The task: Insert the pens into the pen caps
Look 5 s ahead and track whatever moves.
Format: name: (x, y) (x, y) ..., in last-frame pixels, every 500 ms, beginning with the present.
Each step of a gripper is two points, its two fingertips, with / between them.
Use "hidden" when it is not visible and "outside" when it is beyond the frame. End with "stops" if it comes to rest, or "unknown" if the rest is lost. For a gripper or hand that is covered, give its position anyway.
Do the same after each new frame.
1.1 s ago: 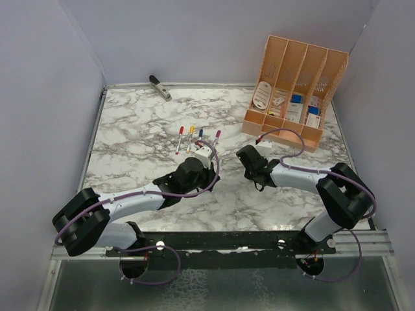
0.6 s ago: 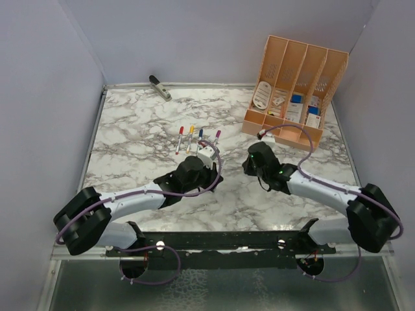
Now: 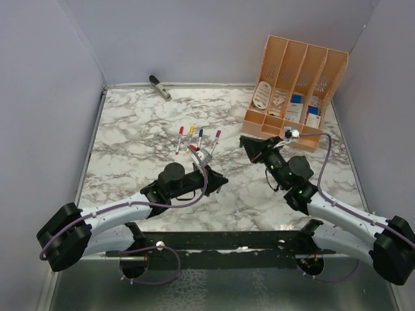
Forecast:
white pen: (223, 178) (226, 175) (228, 174) (228, 173) (229, 172) (228, 172) (226, 173) (223, 175) (216, 168) (207, 159) (195, 150)
green pen cap: (241, 143) (239, 145) (238, 148) (236, 150) (235, 150) (233, 152) (229, 156) (226, 158) (219, 152) (210, 143) (202, 136)
robot's left gripper: (228, 179)/(228, 179) (232, 179)/(232, 179) (233, 175)/(233, 175) (233, 175)/(233, 175) (233, 174)/(233, 175) (233, 174)/(233, 175) (231, 173)/(232, 174) (227, 173)/(227, 173) (222, 175)/(222, 175) (214, 162)/(215, 163) (194, 147)/(194, 147)
robot's right gripper: (242, 137)/(243, 137) (240, 138)/(241, 138) (239, 144)/(240, 143) (237, 146)/(238, 145) (237, 146)/(237, 145) (235, 147)/(236, 146) (230, 154)/(230, 153) (226, 157)/(227, 156) (222, 160)/(222, 159) (219, 157)/(225, 149) (234, 149)/(243, 144)

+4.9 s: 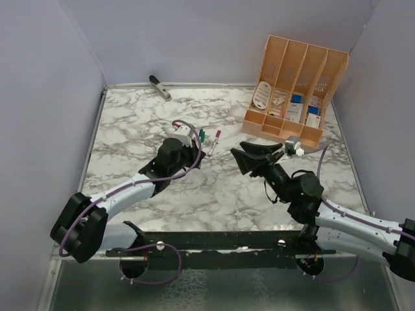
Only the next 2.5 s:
white pen: (200, 152) (171, 142) (167, 140) (172, 141) stops
green pen cap: (202, 136) hidden hidden (176, 130) stops
robot's left gripper: (203, 153)/(204, 153) (165, 141)/(166, 141) (168, 140)/(169, 140) (160, 139)/(178, 138) (148, 137)/(168, 136) (123, 142)/(145, 135)
robot's right gripper: (232, 148)/(240, 142) (236, 151)/(245, 147) (247, 148)/(258, 147) (249, 146)/(261, 146) (280, 130)/(293, 133) (321, 132)/(330, 141)

